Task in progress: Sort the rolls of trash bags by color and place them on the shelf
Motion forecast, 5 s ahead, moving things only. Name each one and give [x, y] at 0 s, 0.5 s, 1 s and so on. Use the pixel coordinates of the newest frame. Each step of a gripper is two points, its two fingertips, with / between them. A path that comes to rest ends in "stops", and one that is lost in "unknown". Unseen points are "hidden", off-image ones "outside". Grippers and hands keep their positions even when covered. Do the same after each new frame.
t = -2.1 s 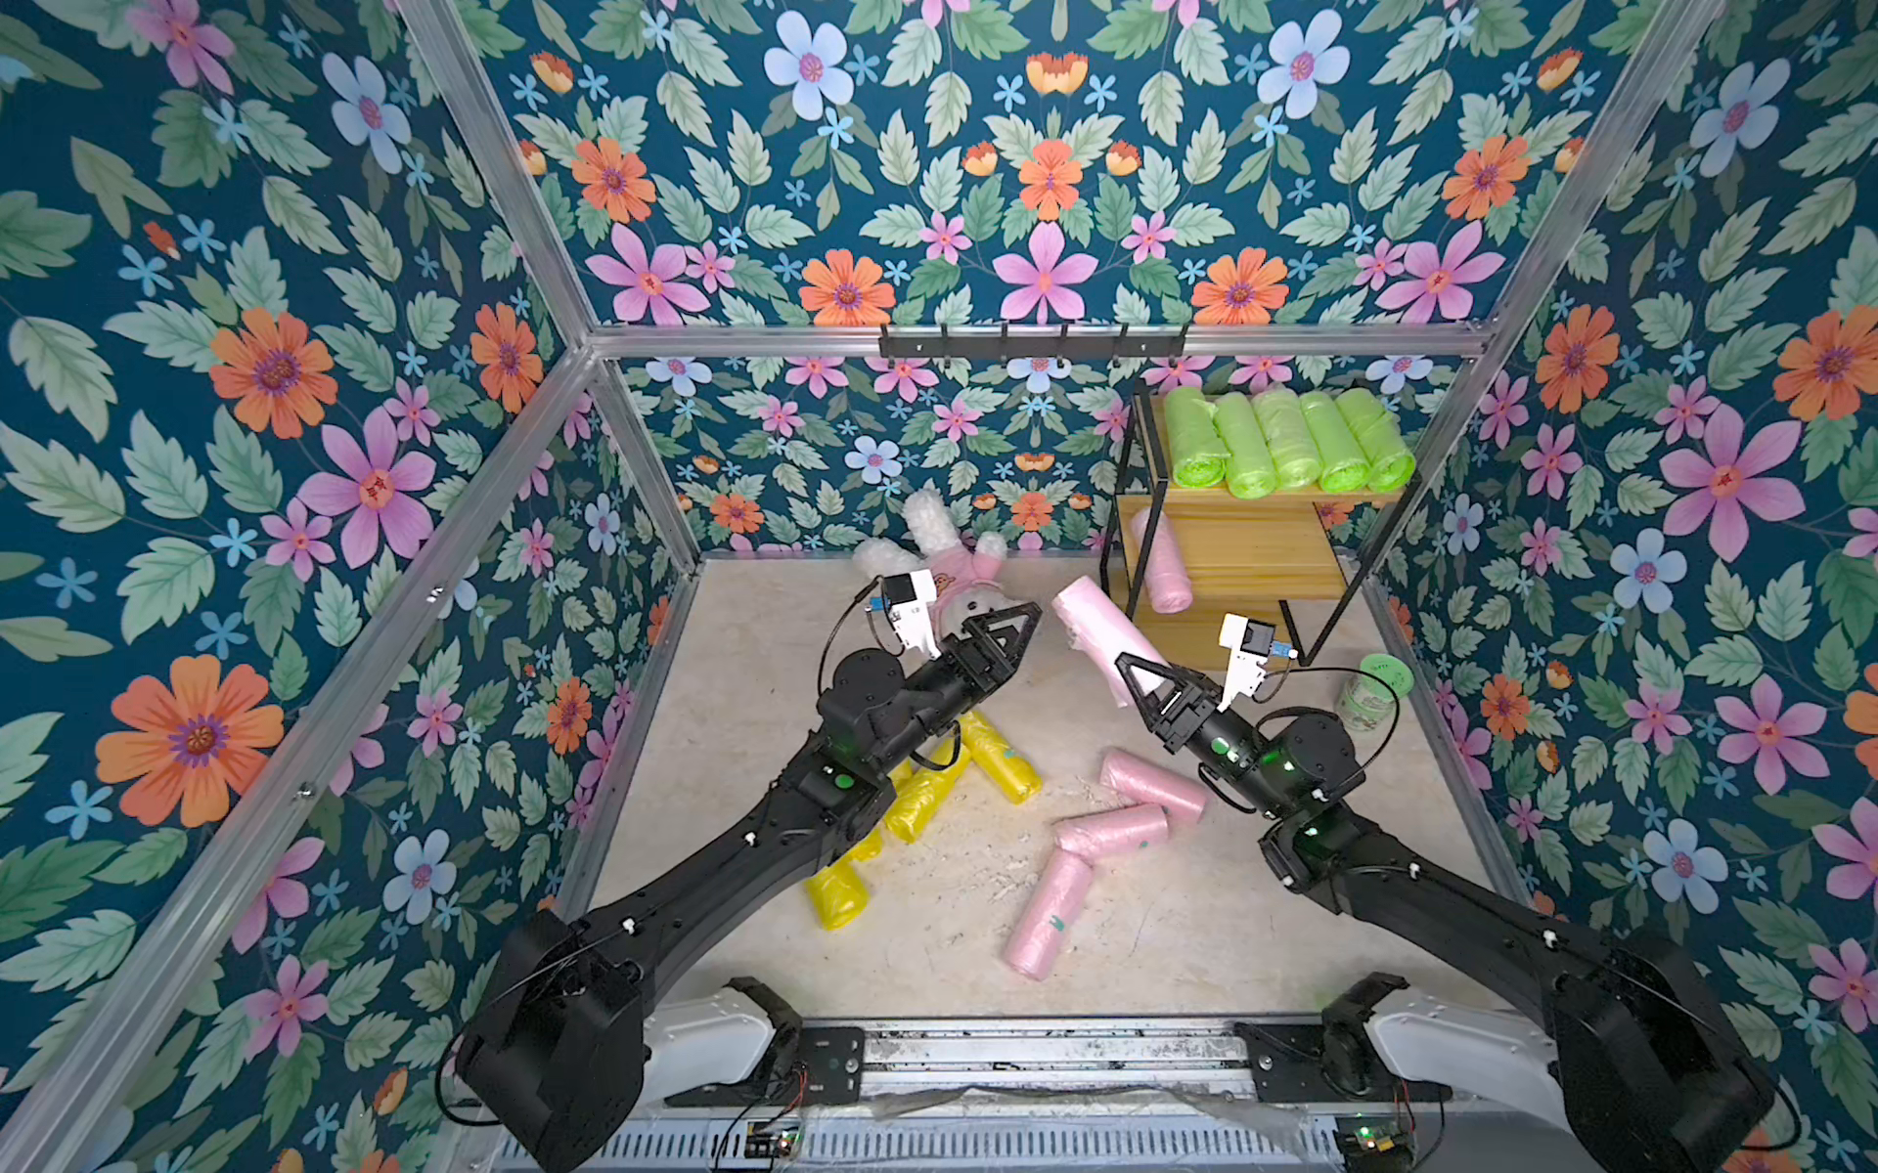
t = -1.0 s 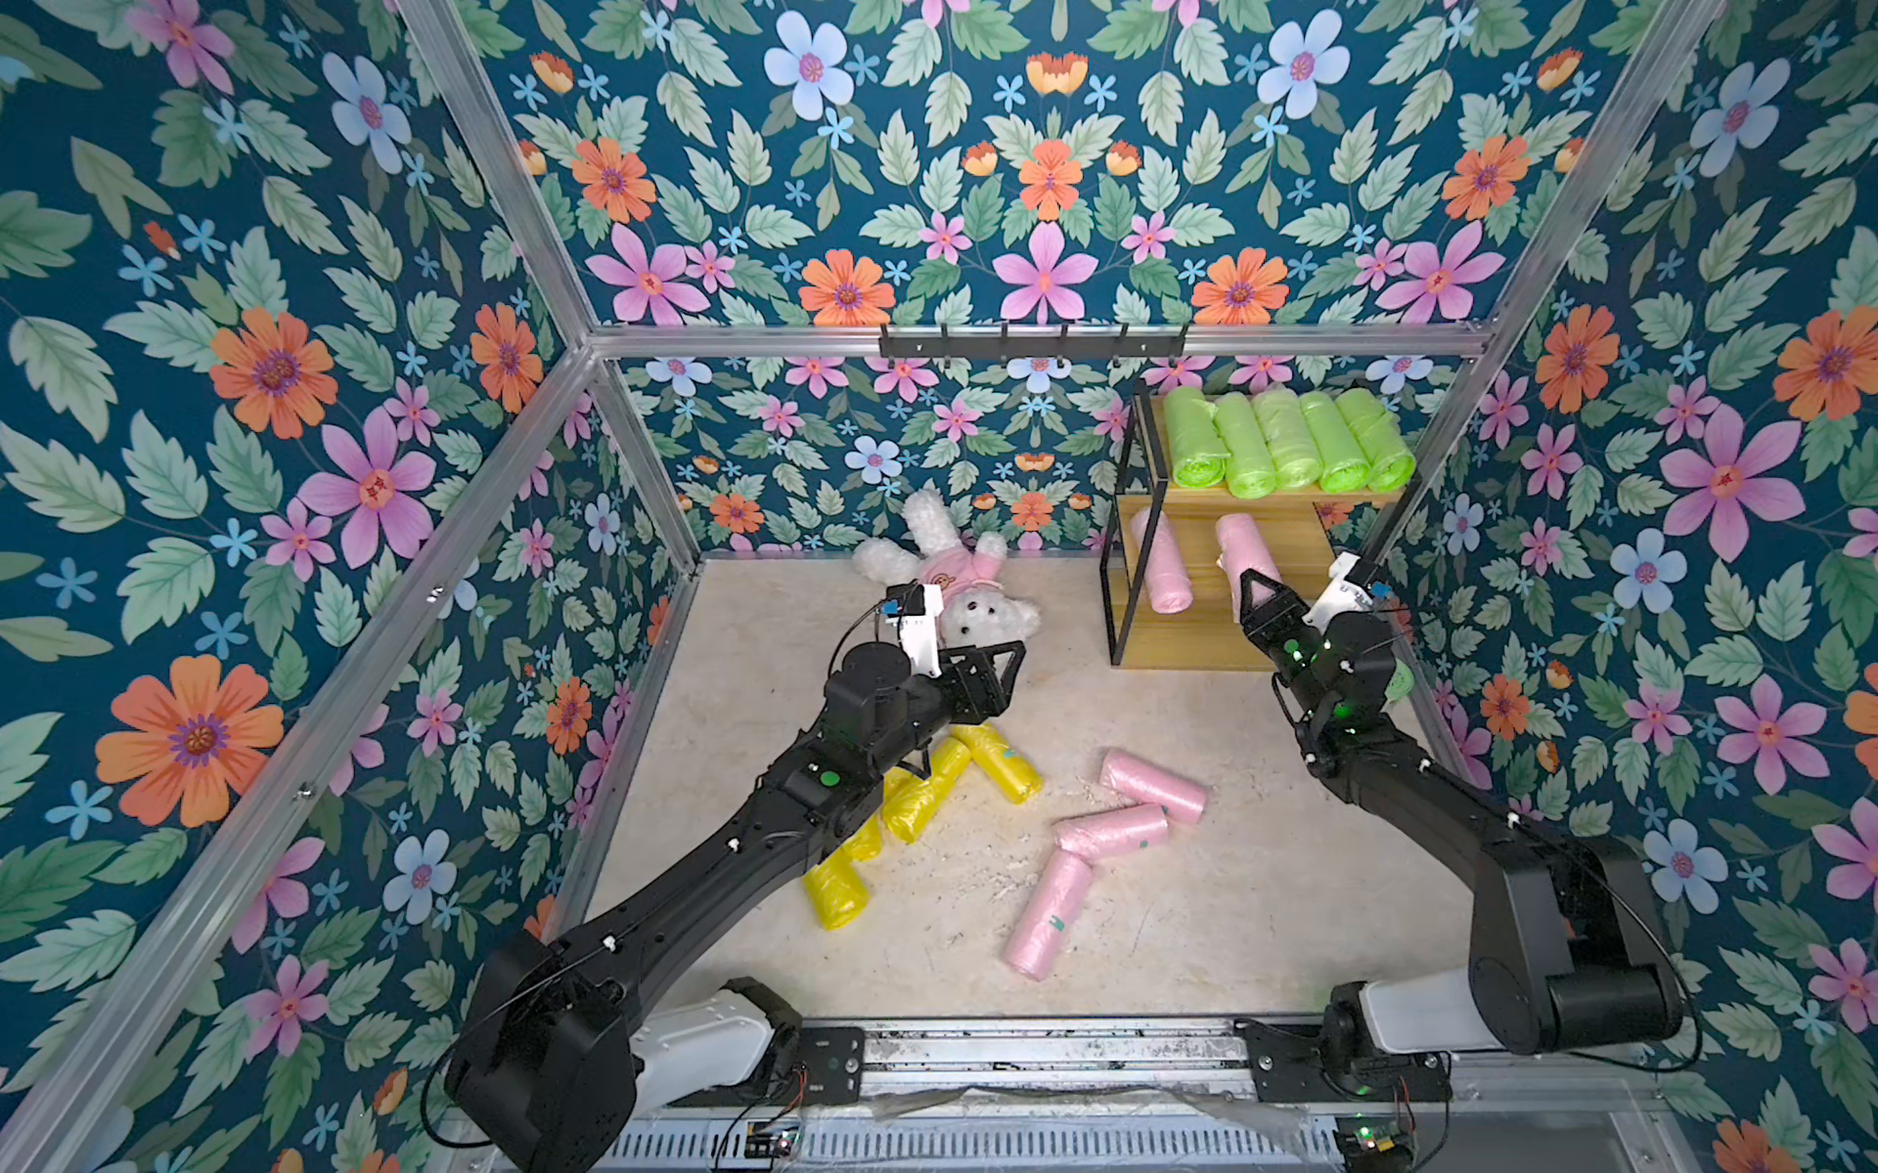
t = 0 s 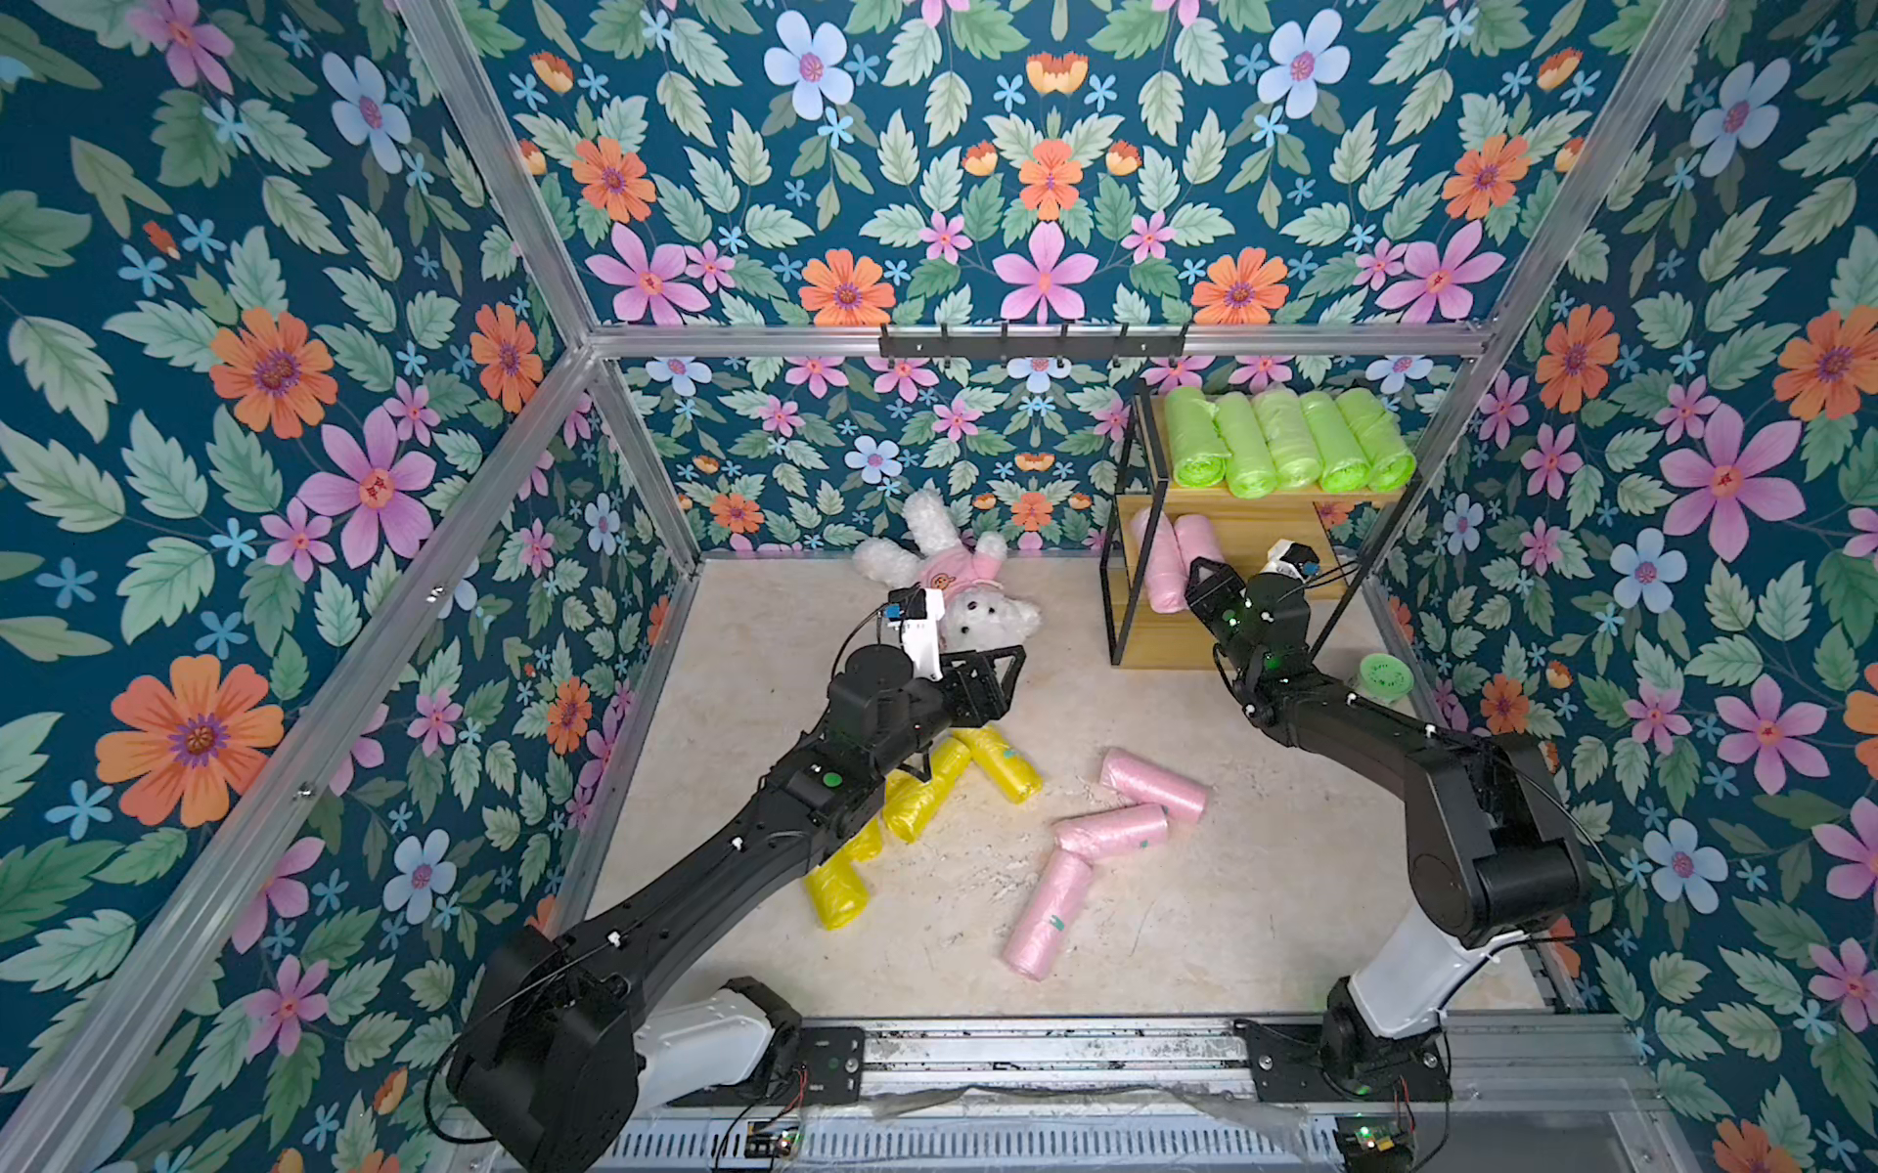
left gripper: [1021, 648]/[1004, 707] [1021, 650]/[1004, 709] [1021, 653]/[1004, 711] [1026, 657]/[1009, 714] [1032, 660]/[1012, 716] [1033, 665]/[1012, 720] [1032, 693]/[1012, 745] [1049, 747]/[1031, 791] [1082, 770]/[1066, 811] [1095, 744]/[1083, 784] [1107, 719]/[1099, 758]
right gripper: [1191, 563]/[1224, 566] [1196, 555]/[1230, 558] [1211, 569]/[1245, 568] [1201, 598]/[1232, 599] [1181, 596]/[1209, 599] [1180, 584]/[1207, 588] [1207, 595]/[1244, 596] [1228, 630]/[1281, 607] [1211, 674]/[1267, 629] [1194, 717]/[1236, 684] [1178, 760]/[1204, 738]

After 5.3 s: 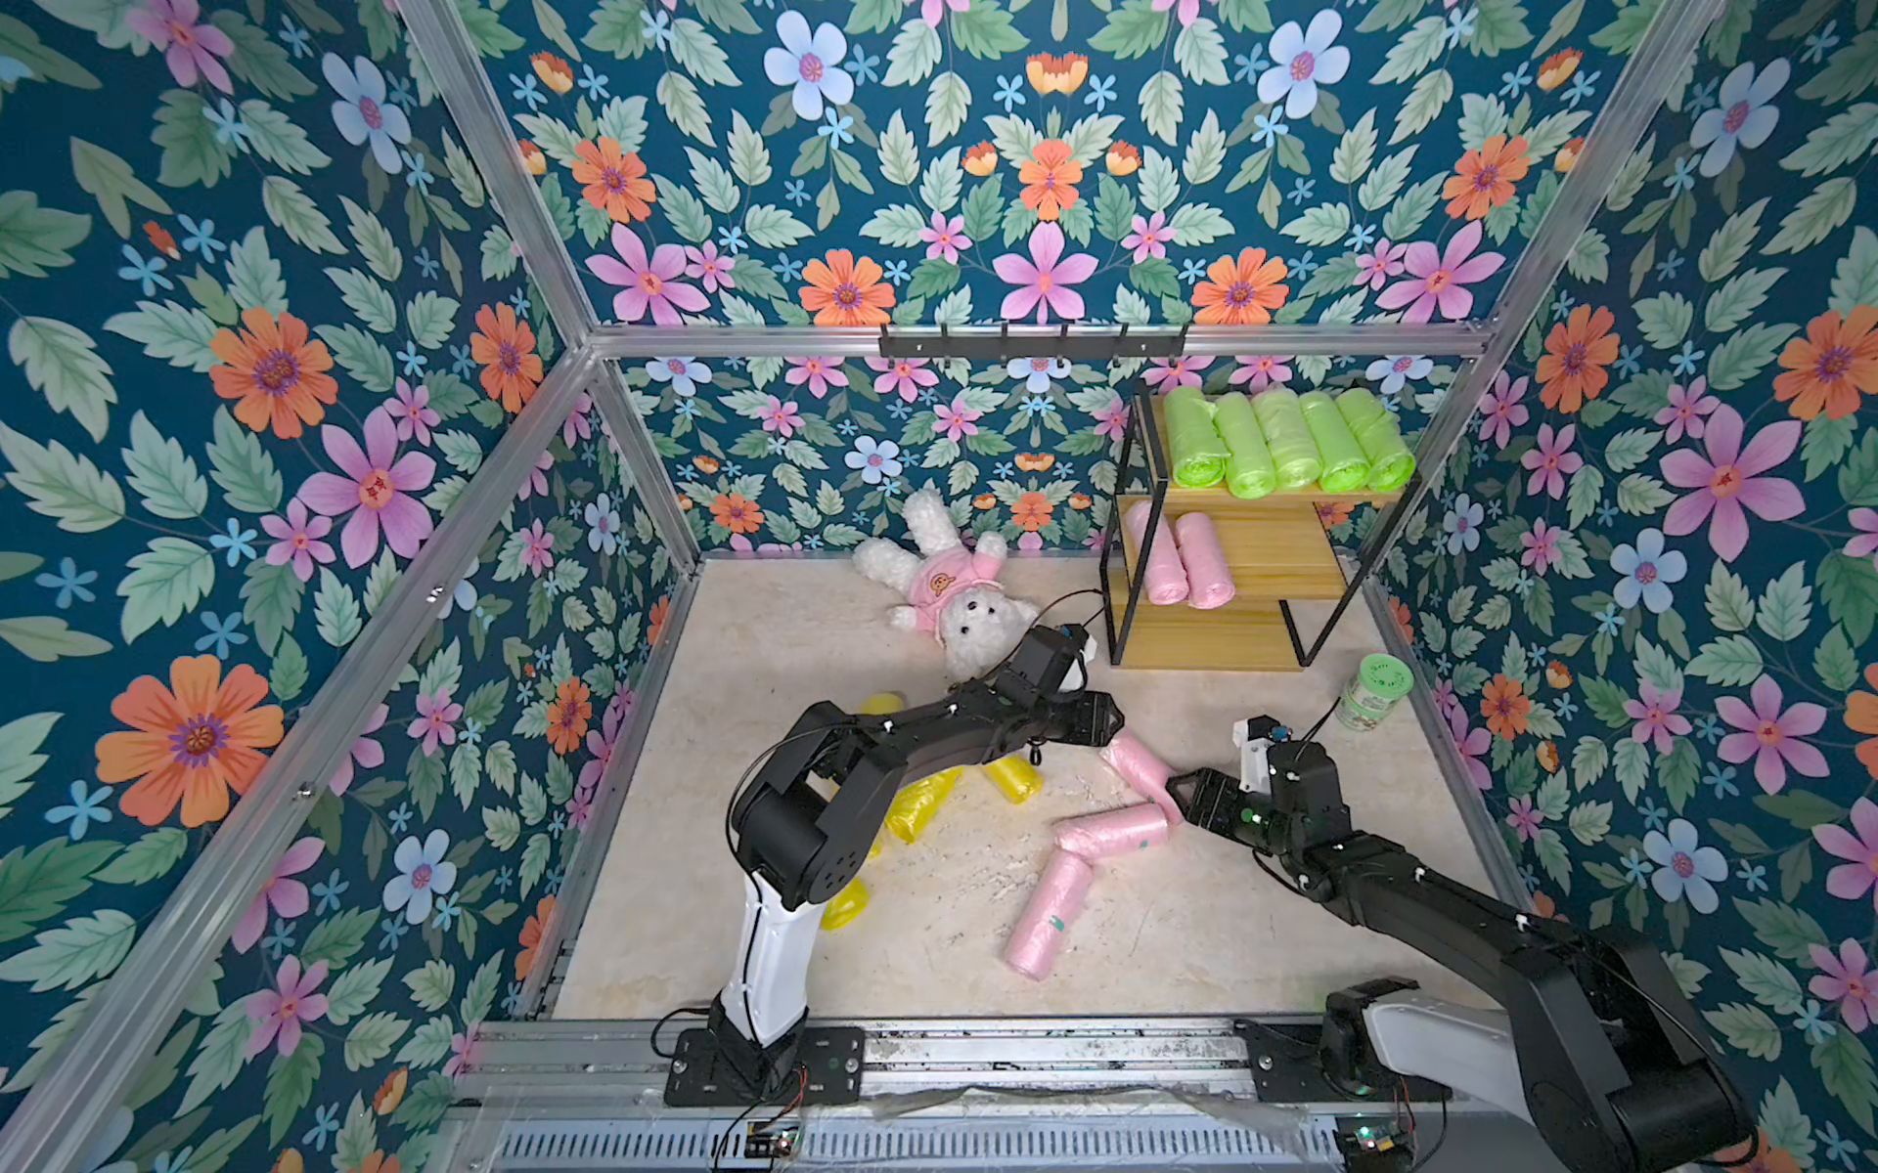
pink trash bag roll: [1147, 774] [1141, 765] [1133, 754] [1151, 729] [1204, 688] [1258, 648] [1291, 594] [1283, 571] [1270, 560] [1258, 555] [1249, 557]
left gripper: [1115, 704]/[1109, 742] [1103, 729]/[1094, 767] [1088, 733]/[1079, 771] [1072, 723]/[1062, 761] [1067, 711]/[1054, 751] stops
right gripper: [1168, 786]/[1185, 771] [1149, 781]/[1172, 764] [1134, 775]/[1160, 754] [1143, 757]/[1174, 738] [1192, 721]/[1226, 707] [1241, 685]/[1278, 676] [1271, 624]/[1312, 615] [1262, 597]/[1302, 588] [1249, 587]/[1288, 578] [1239, 580]/[1277, 571] [1233, 578]/[1269, 569]

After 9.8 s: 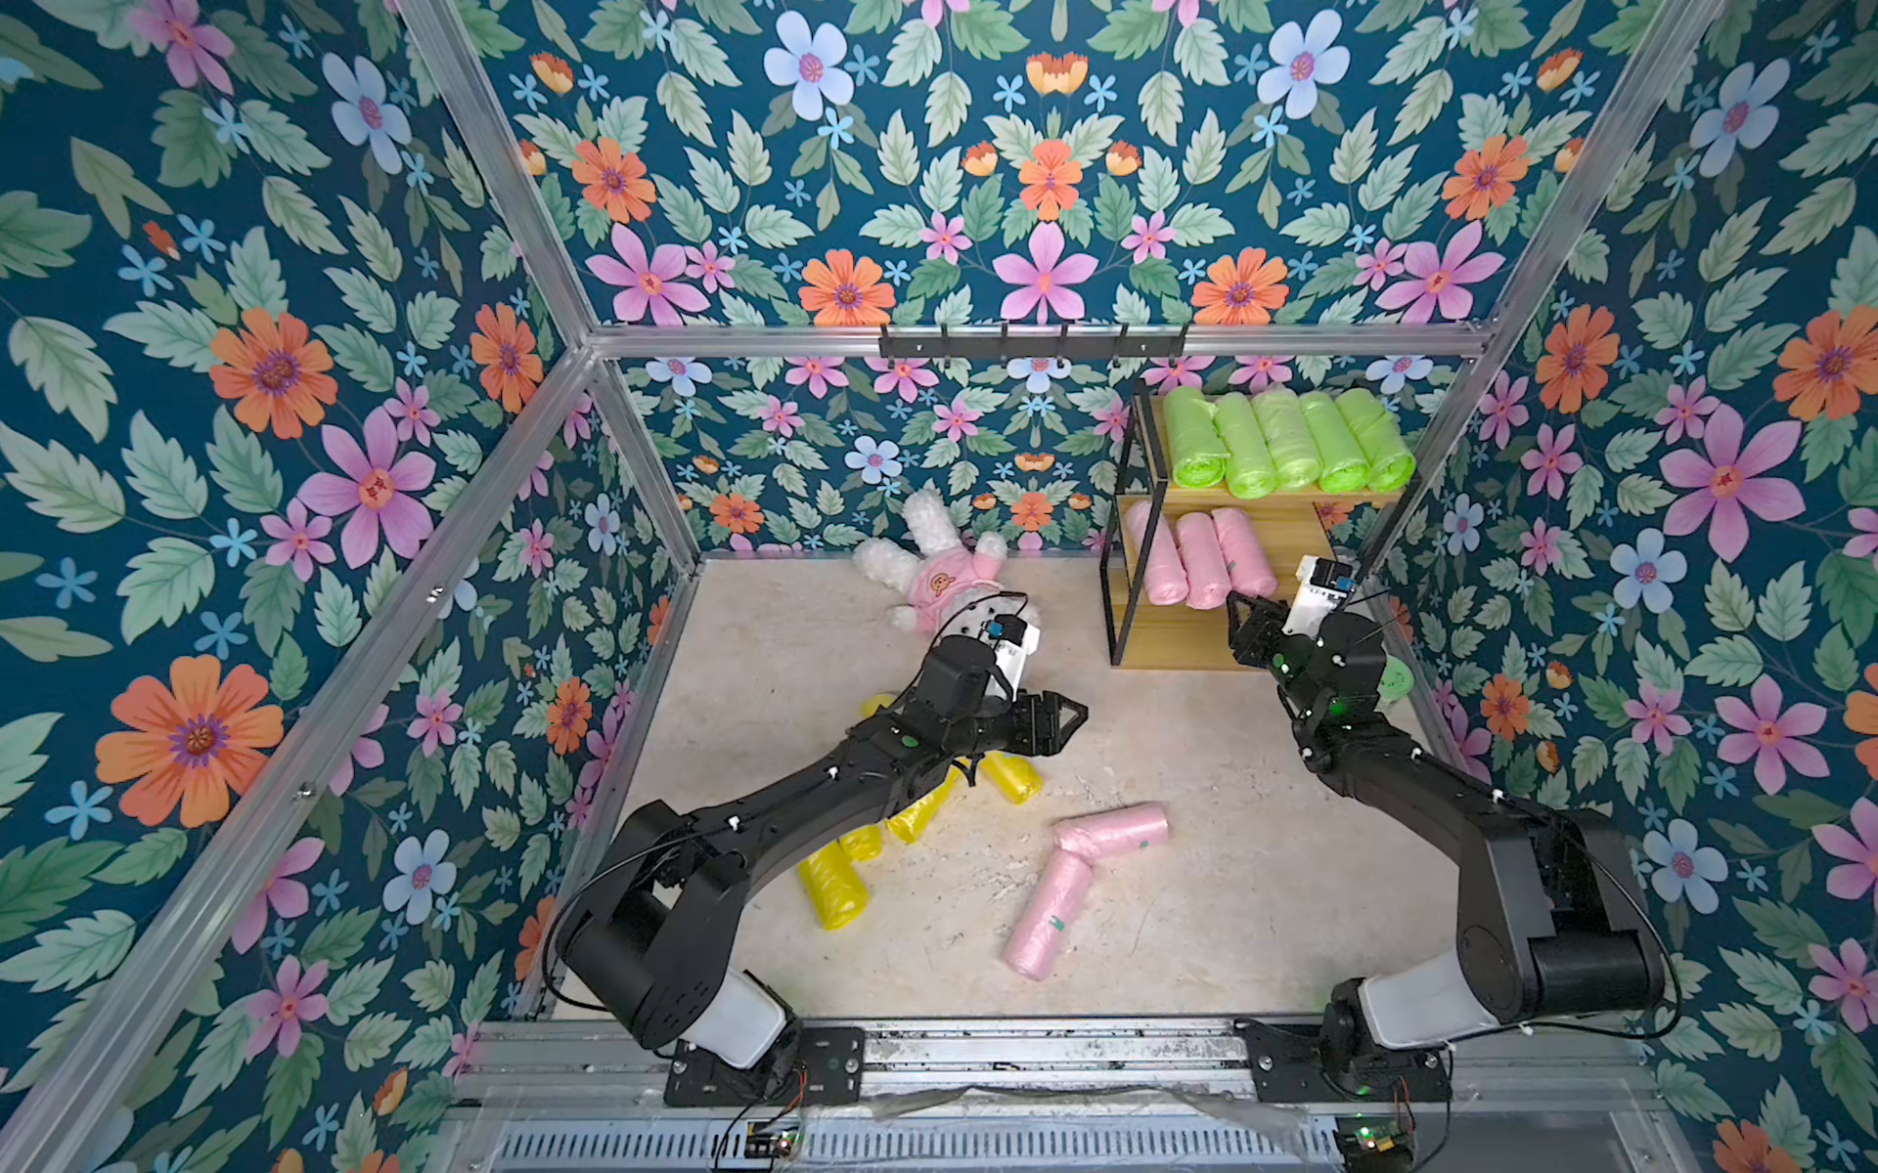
pink trash bag roll: [1112, 830] [1112, 830] [1112, 830] [1112, 830] [1112, 830] [1106, 814] [1100, 798] [1093, 782] [1094, 741] stops
left gripper: [1086, 707]/[1059, 748] [1086, 707]/[1059, 748] [1100, 730]/[1076, 771] [1094, 812]/[1071, 853] [1114, 829]/[1098, 873] [1107, 819]/[1096, 863] [1098, 806]/[1092, 850] [1082, 788]/[1082, 830] [1069, 742]/[1085, 781] [1065, 729]/[1084, 770] [1069, 723]/[1079, 775]
right gripper: [1230, 598]/[1262, 598] [1224, 578]/[1253, 581] [1238, 585]/[1272, 590] [1244, 642]/[1276, 648] [1236, 670]/[1263, 678] [1235, 674]/[1262, 683] [1235, 677]/[1262, 686] [1211, 693]/[1237, 698] [1165, 722]/[1192, 721] [1136, 731]/[1160, 724] [1119, 732]/[1144, 724]

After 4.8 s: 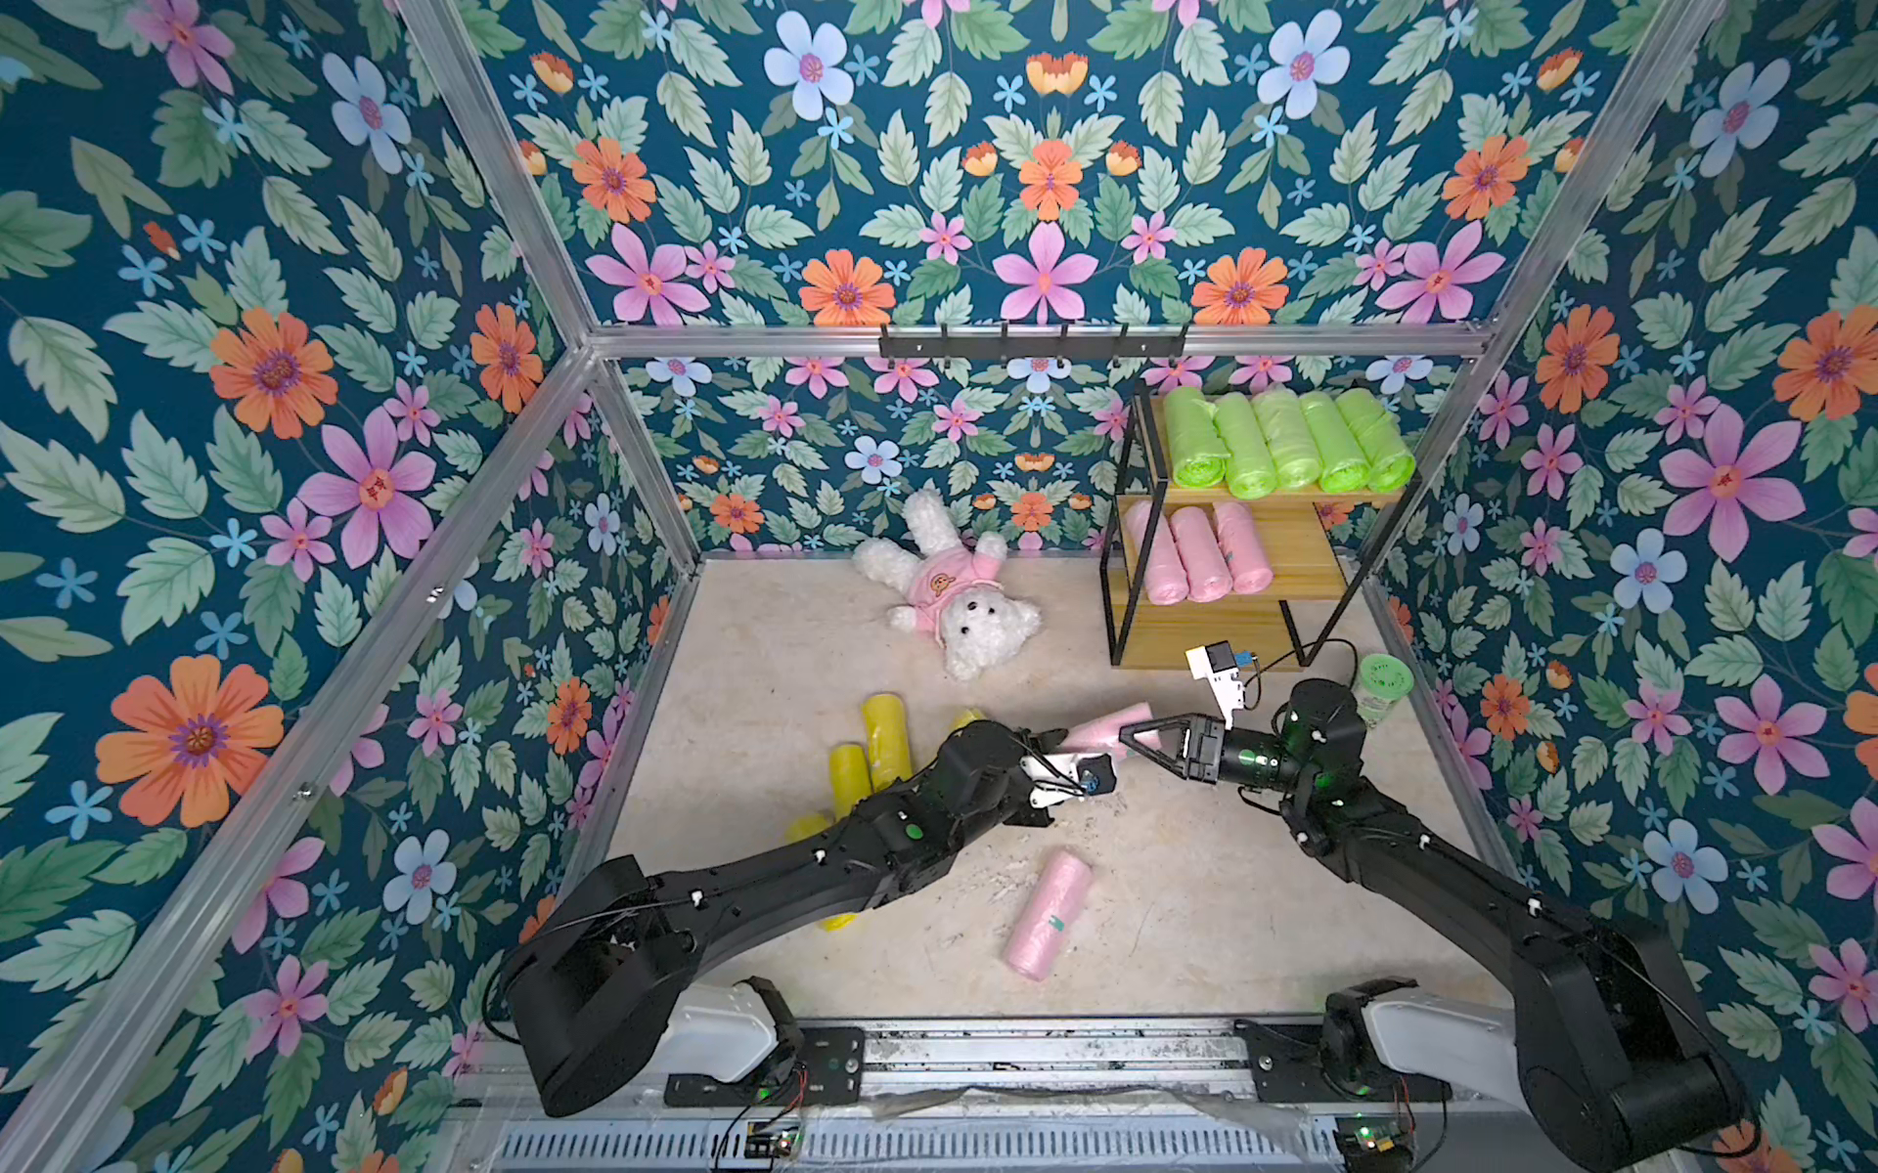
pink trash bag roll: [1100, 733] [1105, 731] [1225, 670] [1328, 607] [1340, 572] [1323, 564] [1306, 566] [1289, 568] stops
left gripper: [1071, 727]/[1080, 768] [1066, 715]/[1077, 788] [1062, 691]/[1095, 763] [1062, 677]/[1110, 743] [1066, 682]/[1112, 747] [1071, 689]/[1112, 754] stops
right gripper: [1118, 733]/[1144, 724] [1120, 731]/[1142, 724] [1233, 673]/[1257, 671] [1327, 611]/[1353, 613] [1333, 572]/[1359, 577] [1309, 561]/[1335, 561] [1294, 565]/[1322, 565] stops

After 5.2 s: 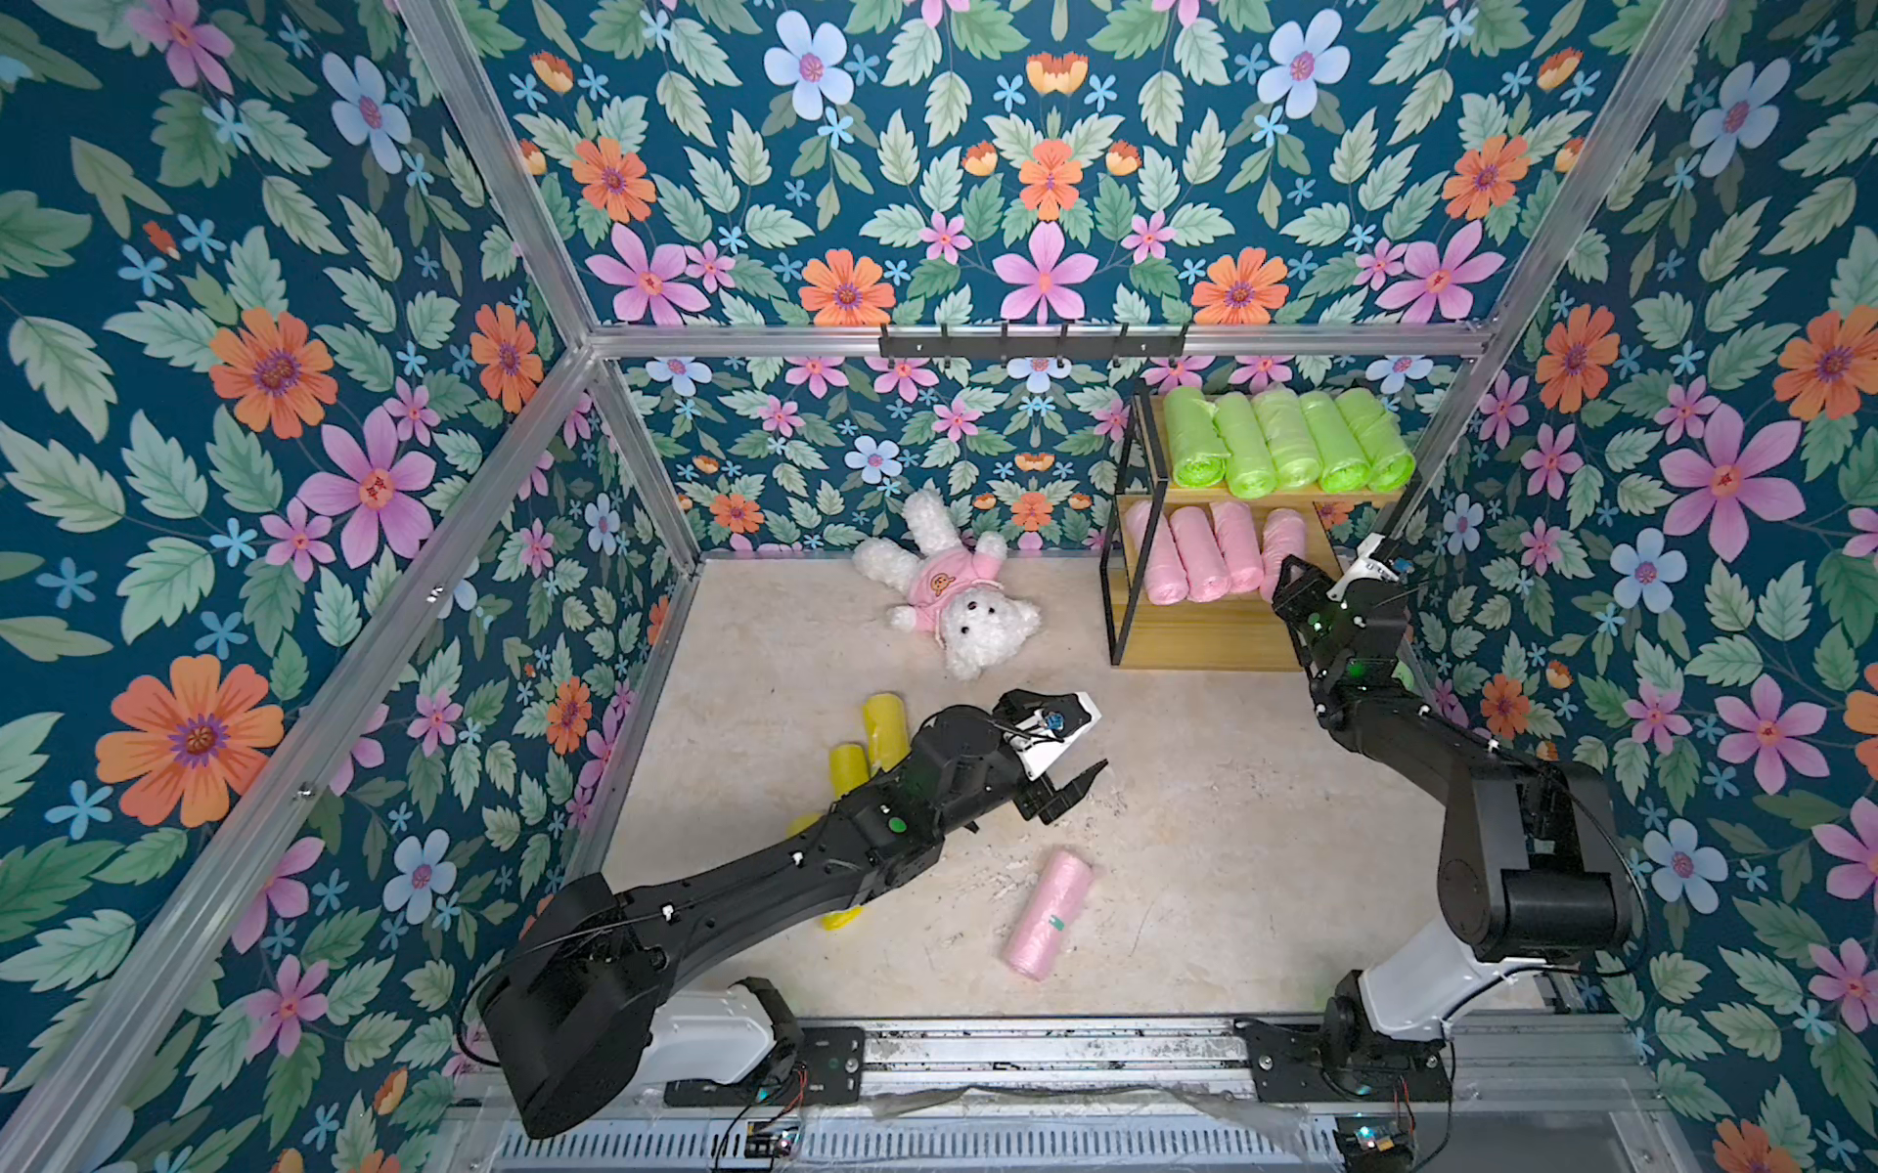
pink trash bag roll: [1048, 912] [1048, 912] [1048, 912] [1048, 912] [1048, 912] [1048, 912] [1049, 913] [1052, 916] [1056, 918] [1056, 894] [1047, 850]
left gripper: [1074, 695]/[1106, 762] [1077, 695]/[1106, 762] [1077, 695]/[1108, 762] [1072, 708]/[1102, 777] [1058, 742]/[1085, 812] [1048, 795]/[1067, 858] [1042, 852]/[1075, 889] [1048, 873]/[1089, 892] [1048, 886]/[1091, 901] [1044, 863]/[1086, 874] [1032, 816]/[1071, 820]
right gripper: [1279, 560]/[1309, 563] [1276, 554]/[1309, 557] [1276, 556]/[1311, 559] [1275, 567]/[1313, 572] [1272, 590]/[1318, 601] [1239, 635]/[1290, 647] [1163, 680]/[1214, 685] [1139, 696]/[1185, 699] [1141, 712]/[1185, 715] [1146, 717]/[1193, 718] [1159, 718]/[1211, 718]

